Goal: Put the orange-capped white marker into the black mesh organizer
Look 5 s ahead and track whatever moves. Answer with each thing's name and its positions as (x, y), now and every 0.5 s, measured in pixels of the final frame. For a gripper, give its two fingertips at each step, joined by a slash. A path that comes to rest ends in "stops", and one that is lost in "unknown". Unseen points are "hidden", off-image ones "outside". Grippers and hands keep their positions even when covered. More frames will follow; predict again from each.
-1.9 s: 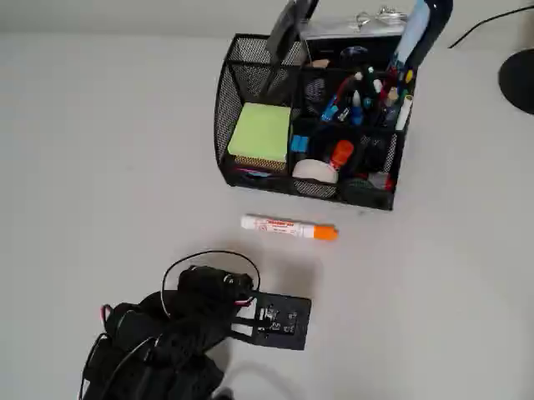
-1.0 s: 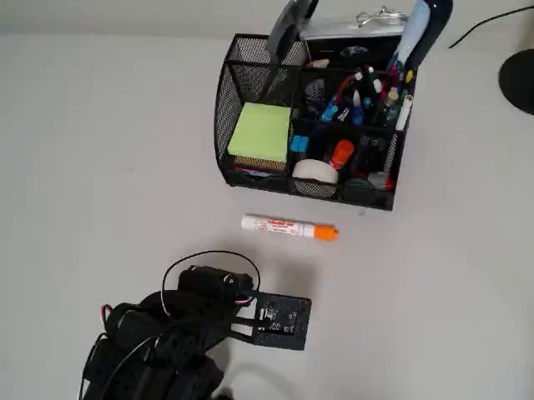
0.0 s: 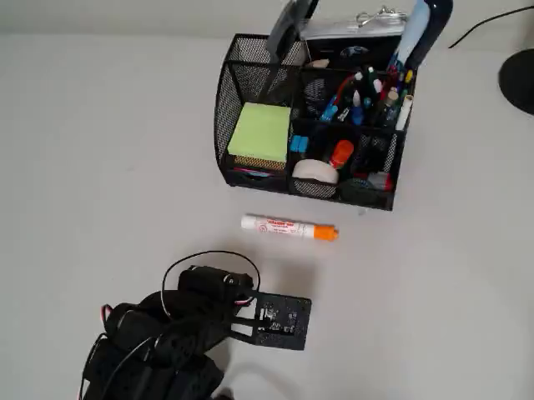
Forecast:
orange-capped white marker: (290, 227) (290, 227) (290, 227) (287, 230) (284, 236) (280, 198) (270, 98) (319, 62) (329, 76) (316, 88) hidden
gripper: (249, 292)/(249, 292) (248, 290)/(248, 290) (268, 250)/(271, 226) (287, 243)/(297, 221) (291, 244)/(297, 230) (281, 215)/(282, 204) (295, 88)/(287, 76) (344, 35)/(333, 27) (353, 63)/(343, 56) (342, 93)/(316, 74) (329, 113)/(290, 85)

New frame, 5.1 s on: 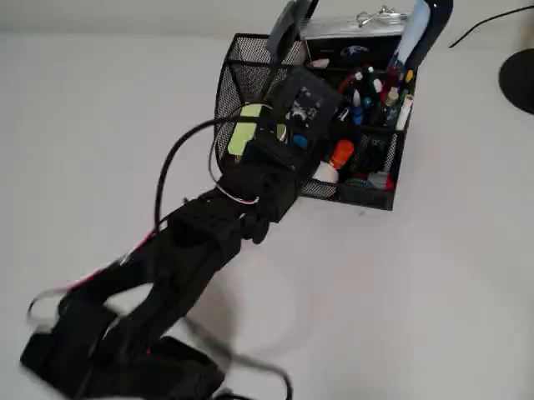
gripper: (325, 118)/(288, 88) (282, 155)/(277, 112) (238, 238)/(238, 238) (252, 295)/(252, 295) stops

